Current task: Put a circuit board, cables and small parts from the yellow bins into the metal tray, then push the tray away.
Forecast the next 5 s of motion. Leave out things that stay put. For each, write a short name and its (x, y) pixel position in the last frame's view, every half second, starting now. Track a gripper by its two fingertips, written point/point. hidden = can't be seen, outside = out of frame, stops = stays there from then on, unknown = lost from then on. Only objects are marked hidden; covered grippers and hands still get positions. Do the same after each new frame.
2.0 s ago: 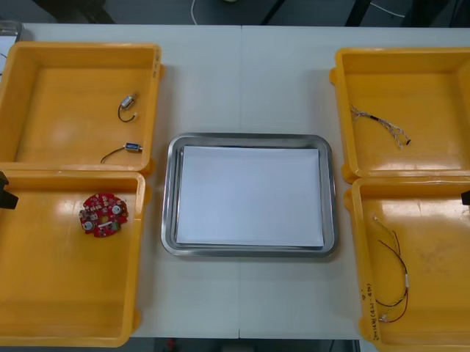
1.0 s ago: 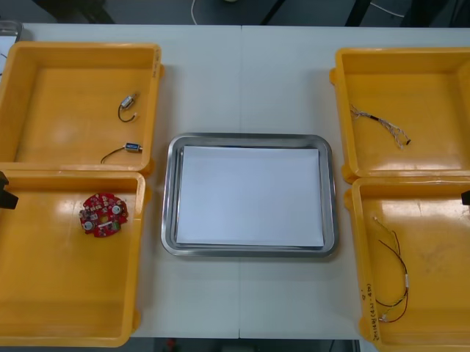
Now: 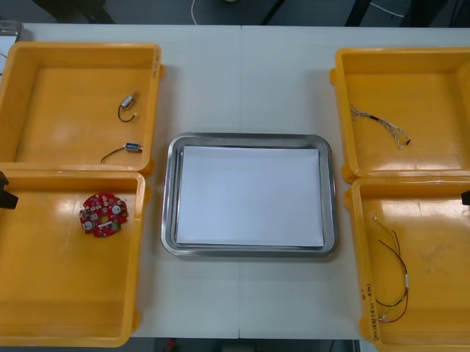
robot's left gripper: (13, 205)/outside (13, 205)/outside (13, 205)/outside (13, 205)/outside (16, 207)/outside (37, 205)/(10, 203) (65, 210)/(41, 208) (85, 213)/(62, 212) (95, 220)/(73, 219) (100, 226)/(77, 224) (98, 224)/(80, 222)
robot's right gripper: (463, 200)/outside (463, 200)/outside (463, 200)/outside (463, 200)/outside (464, 199)/outside (463, 203)/outside (453, 233)/outside (444, 276)/outside (428, 277)/(457, 281) (414, 270)/(441, 274) (403, 274)/(428, 278)

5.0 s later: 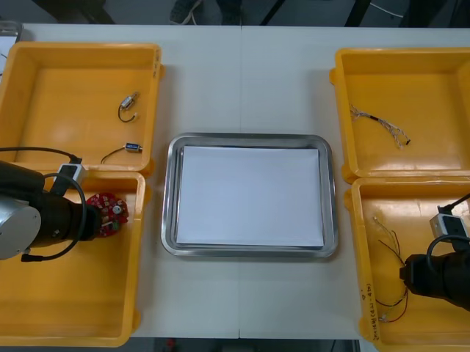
red circuit board: (104, 215) (106, 218) (105, 218) (92, 219) (119, 203) (169, 201) (191, 201) (196, 204) (199, 208) stops
red, yellow and black cable: (394, 274) (394, 274) (394, 274) (394, 274) (394, 274) (396, 275) (423, 282) (444, 261) (461, 233) (462, 222) (464, 210)
robot's left gripper: (98, 224)/(80, 222) (93, 223)/(86, 223) (96, 224)/(89, 223) (80, 225)/(72, 224) (107, 209)/(99, 209) (158, 211)/(149, 211) (184, 207)/(176, 208) (189, 217)/(181, 218) (202, 214)/(179, 217) (200, 214)/(176, 217) (180, 189)/(154, 196)
robot's right gripper: (403, 274)/(428, 278) (396, 281)/(421, 285) (393, 283)/(417, 287) (391, 279)/(415, 283) (393, 279)/(413, 283) (403, 282)/(404, 282) (437, 292)/(438, 292) (468, 254)/(469, 254) outside outside outside

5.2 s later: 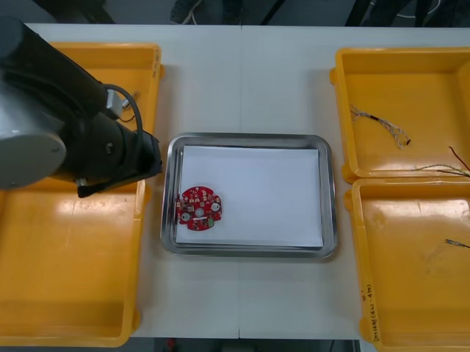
red, yellow and black cable: (464, 205) (446, 198) (416, 188) (347, 181) (292, 198) (291, 208) (285, 209) (282, 217) (280, 221) (281, 219) (283, 217)
blue solenoid with black lead: hidden (128, 150) (128, 150) (128, 150) (128, 150) (128, 150) (128, 150) (128, 150) (128, 147) (121, 136) (114, 124)
robot's left gripper: (158, 169)/(132, 179) (112, 135)/(86, 145) (102, 113)/(80, 127) (101, 106)/(83, 123) (124, 119)/(109, 137) (132, 126)/(118, 144) (137, 132)/(124, 149) (142, 140)/(129, 157) (138, 145)/(133, 151) (138, 143)/(134, 149) (123, 126)/(119, 132)
robot's right gripper: outside outside (437, 184)/(438, 183) (365, 175)/(365, 174) (310, 185)/(310, 185) (303, 194)/(303, 193) (291, 193)/(291, 192) (290, 204)/(290, 203) (290, 213)/(291, 210) (290, 224)/(295, 202) (299, 224)/(304, 201)

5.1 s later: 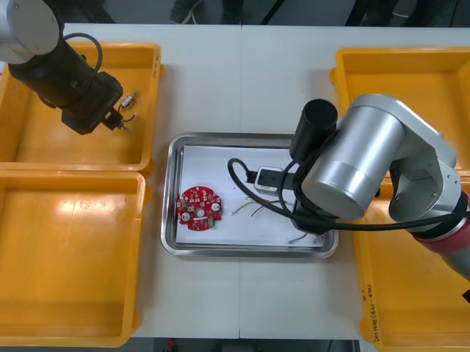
blue solenoid with black lead: (112, 122) (122, 113) (144, 119) (184, 146) (198, 158) (202, 164) stops
robot's left gripper: (120, 122)/(115, 128) (122, 110)/(116, 115) (156, 120)/(148, 124) (198, 148)/(190, 151) (208, 158)/(200, 160) (207, 165)/(200, 167) (207, 165)/(200, 167) (214, 164)/(192, 168) (209, 145)/(186, 151) (163, 116)/(138, 120) (121, 98)/(96, 96)
robot's right gripper: (304, 220)/(310, 196) (318, 168)/(331, 144) (373, 123)/(392, 101) (428, 103)/(454, 87) (451, 108)/outside (433, 111)/(457, 101) (430, 117)/(448, 103) (426, 103)/(443, 89) (396, 112)/(411, 98) (380, 117)/(394, 104) (374, 123)/(387, 109)

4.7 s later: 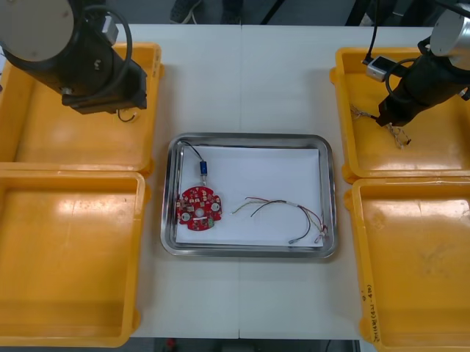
white wire bundle: (381, 125) (381, 125) (381, 125) (381, 125) (380, 124) (384, 111) (392, 89) (380, 85) (340, 108) (300, 130) (292, 151)
silver solenoid with curled lead: (128, 106) (128, 106) (128, 106) (128, 106) (128, 106) (128, 106) (128, 107) (124, 107) (112, 108) (101, 109) (95, 122)
robot's left gripper: (143, 107)/(117, 111) (116, 93)/(92, 90) (110, 94)/(87, 92) (116, 94)/(95, 94) (136, 103)/(117, 102) (140, 104)/(121, 103) (133, 103)/(127, 103) (123, 106)/(117, 106) (108, 95)/(102, 94) (104, 108)/(98, 106) (98, 121)/(91, 118)
robot's right gripper: (378, 124)/(391, 111) (374, 126)/(387, 112) (374, 130)/(387, 116) (370, 129)/(383, 116) (376, 123)/(376, 122) (382, 119)/(382, 119) (399, 109)/(399, 108) (398, 63)/(398, 62) (338, 73)/(338, 72) (302, 125)/(302, 125) (296, 145)/(296, 145)

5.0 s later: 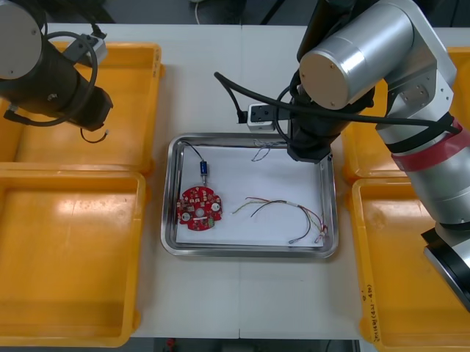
white wire bundle: (292, 151) (284, 158) (286, 176) (285, 180) stops
silver solenoid with curled lead: (95, 122) (96, 120) (96, 119) (97, 117) (97, 117) (97, 117) (97, 117) (100, 118) (117, 124) (153, 137) (193, 150)
robot's left gripper: (98, 121)/(91, 118) (98, 119)/(91, 117) (98, 118)/(91, 116) (99, 115)/(91, 114) (99, 115)/(91, 114) (99, 115)/(91, 114) (99, 115)/(91, 114) (100, 116)/(93, 114) (114, 119)/(107, 117) (162, 135)/(155, 134) (203, 150)/(196, 149)
robot's right gripper: (296, 145)/(296, 145) (285, 153)/(285, 152) (287, 170)/(287, 164) (287, 177)/(288, 155) (289, 174)/(290, 152) (290, 181)/(291, 159) (289, 178)/(291, 156) (304, 182)/(305, 160) (310, 146)/(316, 121) (375, 126)/(393, 107) (453, 138)/outside

